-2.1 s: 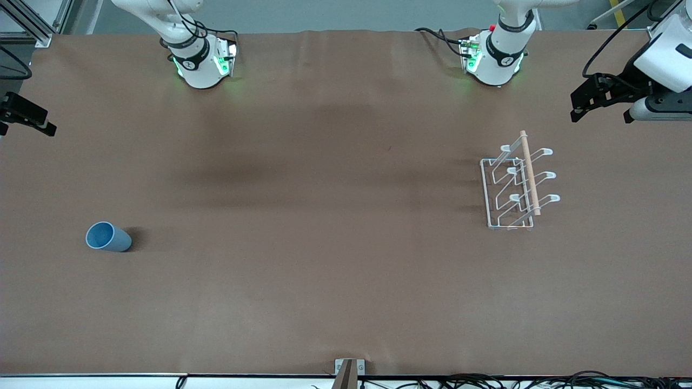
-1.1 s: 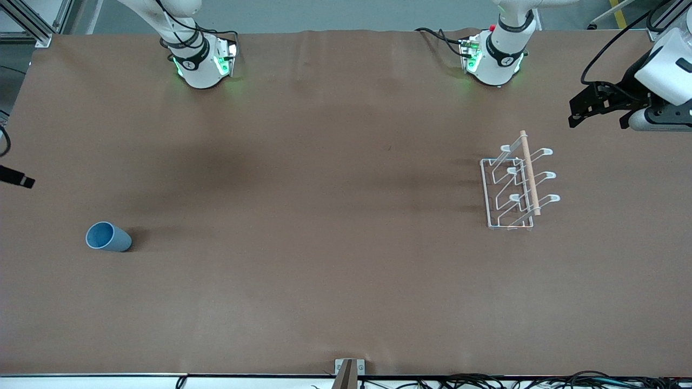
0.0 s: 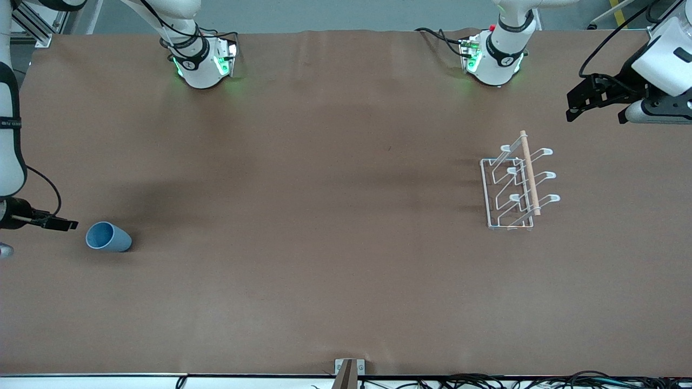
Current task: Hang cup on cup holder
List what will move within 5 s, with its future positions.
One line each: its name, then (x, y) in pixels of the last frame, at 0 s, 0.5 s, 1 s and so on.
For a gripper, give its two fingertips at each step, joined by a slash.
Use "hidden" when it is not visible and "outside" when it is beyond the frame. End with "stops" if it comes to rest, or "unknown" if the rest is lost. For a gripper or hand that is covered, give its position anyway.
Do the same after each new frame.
blue cup: (108, 237) (108, 237) (108, 237) (108, 237) (112, 225) (123, 208) (178, 185) (220, 167) (249, 155) (275, 152) (282, 154)
robot's left gripper: (569, 118)/(618, 120) (569, 119)/(617, 120) (566, 128)/(613, 130) (566, 129)/(613, 131) (566, 130)/(613, 132) (559, 139)/(605, 141) (535, 135)/(580, 141) (417, 119)/(459, 138) (332, 101)/(368, 129) (294, 100)/(328, 129) (287, 101)/(313, 129)
robot's right gripper: (46, 215)/(73, 225) (62, 226)/(86, 235) (75, 228)/(95, 236) (85, 232)/(101, 238) (100, 231)/(101, 231) (113, 204)/(114, 205) (173, 186)/(174, 186) (225, 162)/(225, 162) (248, 154)/(248, 154) (276, 151)/(276, 151) (282, 153)/(282, 153)

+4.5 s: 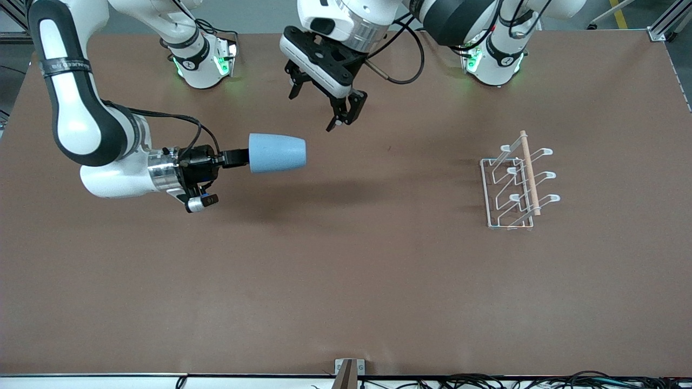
blue cup: (277, 152) (283, 154) (283, 155) (284, 155) (285, 156) (285, 156) (289, 155) (297, 153) (318, 154) (400, 173) (466, 185)
robot's left gripper: (293, 99)/(327, 128) (288, 102)/(312, 130) (291, 116)/(311, 144) (281, 135)/(299, 164) (279, 141)/(293, 169) (289, 143)/(298, 170) (292, 144)/(299, 171) (293, 146)/(300, 169) (318, 141)/(325, 165) (398, 154)/(410, 179) (486, 177)/(499, 204)
robot's right gripper: (277, 151)/(277, 151) (282, 153)/(282, 153) (282, 153)/(282, 153) (283, 153)/(282, 153) (284, 154)/(284, 154) (285, 153)/(285, 153) (285, 153)/(285, 153) (285, 153)/(285, 153) (278, 159)/(275, 159) (255, 196)/(260, 198) (176, 211)/(192, 211)

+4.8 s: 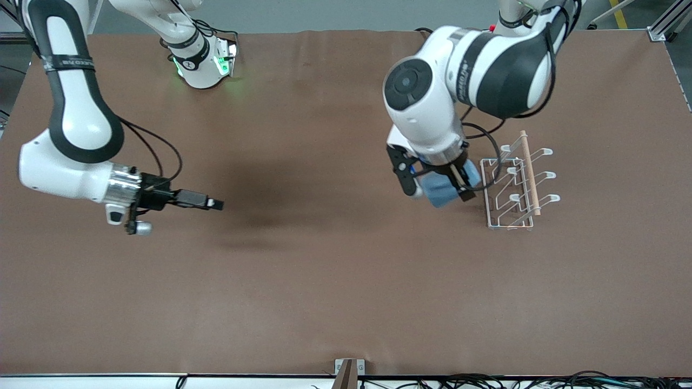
blue cup: (448, 184) (496, 188) (528, 189) (530, 187) (528, 191) (525, 193) (521, 195) (513, 199) (505, 203) hidden hidden
robot's left gripper: (457, 169)/(470, 194) (513, 181)/(523, 207) (535, 174)/(545, 200) (536, 173)/(544, 198) (533, 178)/(540, 203) (531, 179)/(538, 204) (527, 181)/(534, 206) (525, 183)/(535, 214) (508, 185)/(527, 215) (478, 195)/(514, 211) (520, 202)/(566, 210)
robot's right gripper: (210, 206)/(222, 206) (128, 214)/(151, 213) (99, 210)/(134, 210) (39, 181)/(80, 182) outside/(44, 134) outside/(38, 133) outside/(39, 134) (3, 131)/(50, 136) stops

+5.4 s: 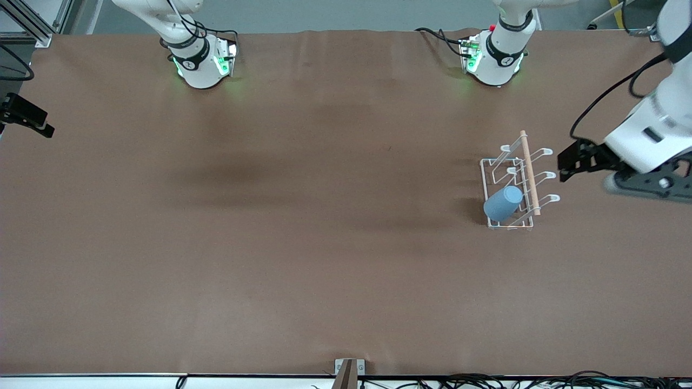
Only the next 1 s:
robot's left gripper: (563, 179)/(614, 185) (570, 137)/(618, 140) (562, 119)/(607, 119)

